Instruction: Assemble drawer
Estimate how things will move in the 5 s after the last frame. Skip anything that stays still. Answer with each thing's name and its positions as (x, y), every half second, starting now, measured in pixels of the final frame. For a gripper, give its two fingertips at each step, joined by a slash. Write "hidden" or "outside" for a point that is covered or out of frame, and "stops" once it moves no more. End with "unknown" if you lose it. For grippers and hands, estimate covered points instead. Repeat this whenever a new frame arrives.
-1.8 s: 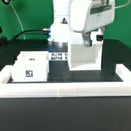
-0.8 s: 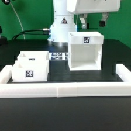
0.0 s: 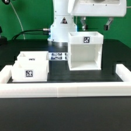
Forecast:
white drawer housing: (85, 51) (85, 51) (85, 51) (85, 51) (85, 51) (90, 59) (95, 64) (96, 63) (96, 61) (100, 60) (105, 60)
gripper: (87, 30)/(104, 30) (90, 37)/(107, 37) (96, 39)/(103, 38) (99, 39)/(100, 39) (98, 39)/(99, 39) (105, 45)/(106, 45) (112, 49)/(114, 49) (114, 49)/(115, 49) (114, 49)/(116, 49) (115, 49)/(116, 48) (113, 49)/(114, 49)

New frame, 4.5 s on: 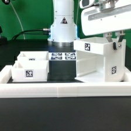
white drawer housing: (100, 60) (105, 60) (108, 61) (111, 63) (112, 64) stops
gripper: (115, 49)/(116, 48) (113, 49)/(114, 49) (113, 51)/(114, 51) (118, 54)/(118, 54) (117, 54)/(121, 55) (115, 53)/(125, 53) (101, 37)/(116, 34) (93, 37)/(110, 32) (73, 38)/(97, 33) (69, 39)/(93, 36) (48, 46)/(70, 45)

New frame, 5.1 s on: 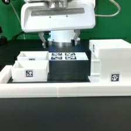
white drawer tray with knob: (30, 71) (30, 71) (30, 71) (30, 71) (30, 71) (30, 71) (30, 71) (30, 71) (32, 70) (33, 68) (39, 70)
gripper: (48, 46)/(71, 45) (48, 47)/(70, 45) (38, 57)/(59, 57) (33, 67)/(53, 67) (31, 67)/(51, 67) (35, 70)/(55, 70) (40, 71)/(52, 71) (45, 71)/(46, 71) (45, 71)/(47, 71) (46, 68)/(47, 68) (49, 68)/(50, 67)

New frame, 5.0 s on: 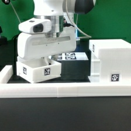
white drawer tray with knob: (39, 70) (42, 71) (53, 72) (54, 73) (58, 73) (61, 74) (63, 74) (68, 74) (67, 74) (62, 74) (62, 74)
gripper: (49, 68)/(50, 67) (48, 68)/(49, 68) (52, 68)/(52, 68) (53, 69)/(54, 68) (56, 69)/(57, 69) (59, 70)/(60, 70) (61, 70)/(61, 69) (65, 69)/(65, 69) (64, 69)/(64, 68) (57, 69)/(57, 69) (60, 70)/(60, 69)

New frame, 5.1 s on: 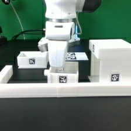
white drawer tray with knob: (63, 74) (66, 74) (70, 75) (75, 75) (80, 76) (83, 76) (86, 76) (85, 77) stops
gripper: (60, 70)/(60, 70) (63, 71)/(63, 70) (65, 71)/(65, 71) (71, 72)/(71, 71) (71, 73)/(71, 72) (74, 73)/(74, 72) (78, 73)/(78, 72) (77, 74)/(77, 71) (77, 74)/(77, 67) (60, 61)/(60, 55) (46, 70)/(47, 63)

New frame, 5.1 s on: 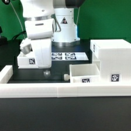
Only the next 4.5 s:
white drawer tray with knob: (84, 77) (86, 77) (91, 76) (97, 76) (104, 76) (108, 76) stops
gripper: (46, 73)/(47, 65) (61, 80)/(61, 71) (67, 80)/(69, 71) (76, 80)/(77, 70) (83, 78)/(84, 68) (65, 73)/(69, 65) (44, 54)/(50, 49) (35, 52)/(45, 47) (30, 52)/(46, 49) (30, 54)/(48, 53)

